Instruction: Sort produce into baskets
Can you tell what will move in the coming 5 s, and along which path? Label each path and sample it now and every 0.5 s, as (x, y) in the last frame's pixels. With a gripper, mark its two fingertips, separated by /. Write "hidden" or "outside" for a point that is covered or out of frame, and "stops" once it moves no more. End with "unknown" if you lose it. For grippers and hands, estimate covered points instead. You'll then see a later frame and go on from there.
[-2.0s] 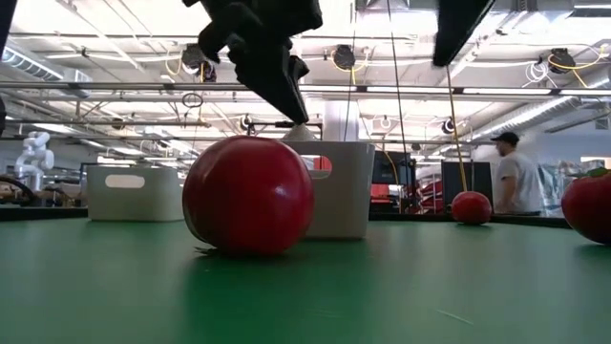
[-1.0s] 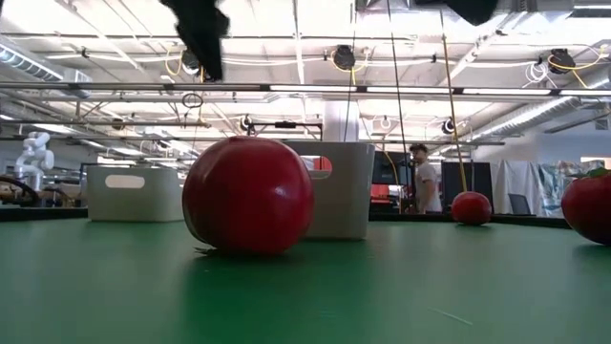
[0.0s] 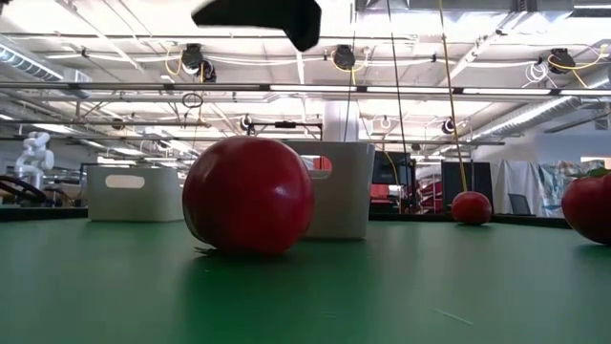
large red tomato: (248, 196) (248, 196) (249, 197) (265, 200) (292, 204) (330, 200) (312, 75) (409, 10) (374, 37) (327, 83) (347, 44)
grey plastic basket: (305, 190) (305, 190) (305, 190) (307, 183) (315, 144) (314, 139) (316, 130) (416, 107) (331, 120) (281, 140) (283, 142)
white garlic bulb: hidden hidden hidden hidden hidden hidden (347, 200) hidden (330, 186) (279, 197) (302, 204)
beige garlic bulb: hidden hidden hidden hidden hidden (420, 217) (425, 217) (554, 219) (586, 220) stops
beige garlic bulb: hidden hidden hidden hidden hidden hidden (308, 198) hidden (358, 185) (309, 211) (346, 215)
robot's left gripper: outside (121, 27)/(104, 7) (121, 26)/(104, 4) (121, 27)/(104, 6) (121, 28)/(103, 7) (121, 27)/(104, 6) (121, 26)/(104, 4) (122, 25)/(105, 3) stops
robot's right gripper: outside/(196, 15) (244, 47)/(259, 85) (207, 92)/(238, 130) (207, 205)/(244, 203) (230, 223)/(265, 226) (278, 210)/(303, 216) (234, 60)/(270, 110) outside/(408, 20) (331, 26)/(345, 93) (276, 74)/(296, 126) outside/(340, 87)

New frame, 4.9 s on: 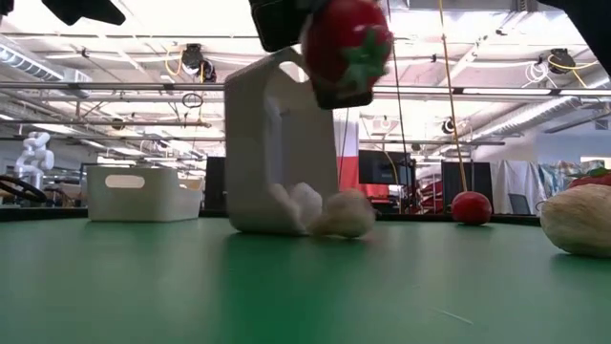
grey plastic basket: (283, 141) (284, 143) (285, 144) (286, 145) (286, 145) (286, 145) (286, 145) (287, 146) (287, 146) (286, 130) (278, 114)
white garlic bulb: (302, 204) (303, 204) (304, 204) (305, 204) (305, 204) (305, 204) (305, 204) (305, 204) (305, 204) (304, 188) (303, 195)
beige garlic bulb: (345, 215) (351, 215) (358, 216) (365, 216) (365, 216) (365, 216) (365, 216) (365, 216) (365, 216) (365, 216) (411, 216)
robot's left gripper: (123, 20)/outside (123, 23)/(107, 1) outside outside outside (302, 24)/outside (299, 65)/(323, 39) (306, 86)/(333, 62) (313, 90)/(328, 77) (315, 75)/(320, 69) (298, 48)/(302, 41)
robot's right gripper: (310, 13)/(329, 95) outside/(368, 2) outside outside outside outside outside outside/(604, 10) outside/(602, 12) outside/(609, 8) outside

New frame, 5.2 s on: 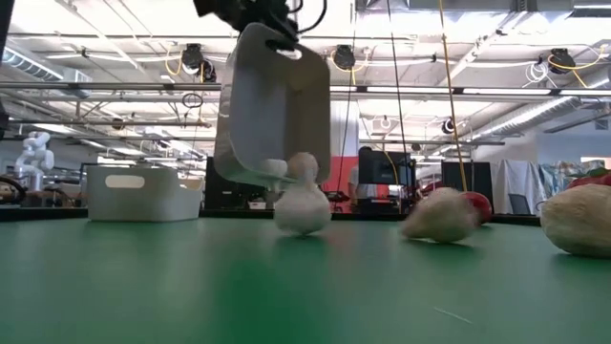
grey plastic basket: (273, 107) (269, 113) (290, 144) (305, 159) (309, 178) (309, 187) stops
white garlic bulb: (303, 204) (295, 204) (302, 205) (316, 204) (323, 204) stops
beige garlic bulb: (442, 216) (470, 216) stops
robot's left gripper: (291, 47)/(294, 40) (281, 50)/(283, 44) (297, 74)/(298, 67) (299, 80)/(300, 72) (297, 120)/(302, 94) (287, 171)/(295, 149) (291, 180)/(298, 166) (270, 115)/(276, 108) (234, 61)/(237, 51) (213, 123)/(220, 122) (208, 174)/(212, 176)
robot's right gripper: outside outside outside outside outside outside outside outside outside/(491, 42) (416, 99)/(426, 116) (413, 151)/(417, 152)

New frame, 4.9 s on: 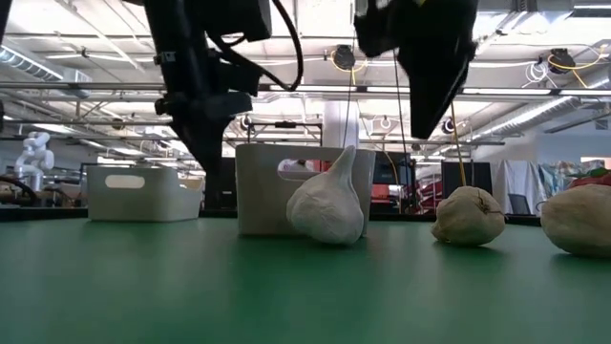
beige garlic bulb: (468, 216) (468, 216) (468, 216) (468, 216) (468, 216) (468, 216) (468, 216) (475, 207) (427, 135) (322, 40) hidden
robot's left gripper: (209, 171)/(214, 174) (214, 193)/(214, 193) (243, 193)/(243, 193) (252, 203)/(252, 203) (239, 158)/(241, 157) (228, 89)/(236, 75) (204, 99)/(215, 83) (177, 101)/(189, 88) (159, 72)/(171, 57) (165, 66)/(178, 53) (166, 66)/(179, 52)
robot's right gripper: (418, 138)/(422, 140) (401, 170)/(401, 170) (384, 160)/(384, 160) (388, 159)/(388, 159) (433, 111)/(433, 114) (449, 134)/(461, 156) (463, 206)/(476, 207) (479, 242)/(482, 232) (486, 139)/(488, 149) (313, 39)/(324, 61) (300, 86)/(321, 109)

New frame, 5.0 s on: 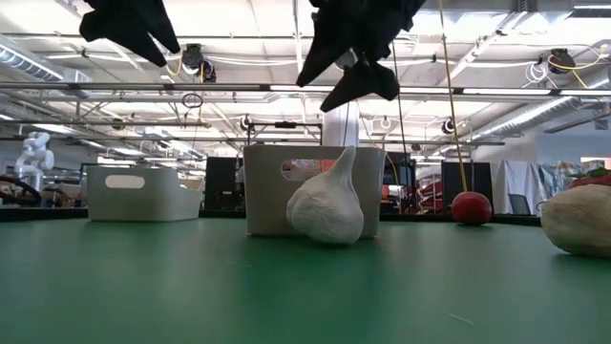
beige garlic bulb: (586, 220) (586, 220) (586, 220) (586, 220) (586, 220) (584, 220) (583, 220) (534, 178) (415, 90) (300, 66) hidden
robot's left gripper: (166, 66)/(179, 52) (164, 74)/(176, 62) (199, 49)/(200, 26) (213, 3)/outside (209, 5)/outside (215, 14)/outside (224, 26)/outside (226, 28)/(220, 1) (226, 30)/(221, 3) (226, 31)/(223, 3) (228, 37)/(232, 9)
robot's right gripper: (300, 86)/(321, 109) (312, 39)/(336, 95) outside/(431, 58) (453, 60)/(496, 98) (521, 155)/(539, 171) (567, 203)/(561, 201) (599, 232)/(579, 222) (560, 223)/(554, 220) (390, 67)/(402, 86) (291, 62)/(305, 73) (309, 85)/(325, 95)

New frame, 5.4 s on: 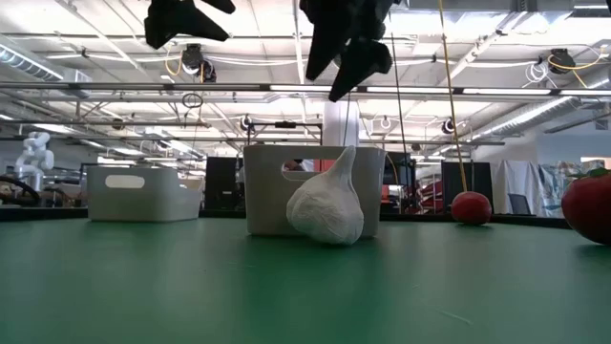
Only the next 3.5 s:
white garlic bulb: (326, 204) (326, 204) (326, 204) (326, 204) (325, 205) (323, 189) (300, 99) (295, 102)
robot's left gripper: (228, 38)/(234, 11) outside outside outside outside outside stops
robot's right gripper: (312, 79)/(332, 99) outside/(374, 21) (284, 88)/(366, 135) (293, 137)/(364, 167) (313, 149)/(350, 163) (337, 151)/(339, 152) (316, 42)/(316, 42) (306, 76)/(308, 78)

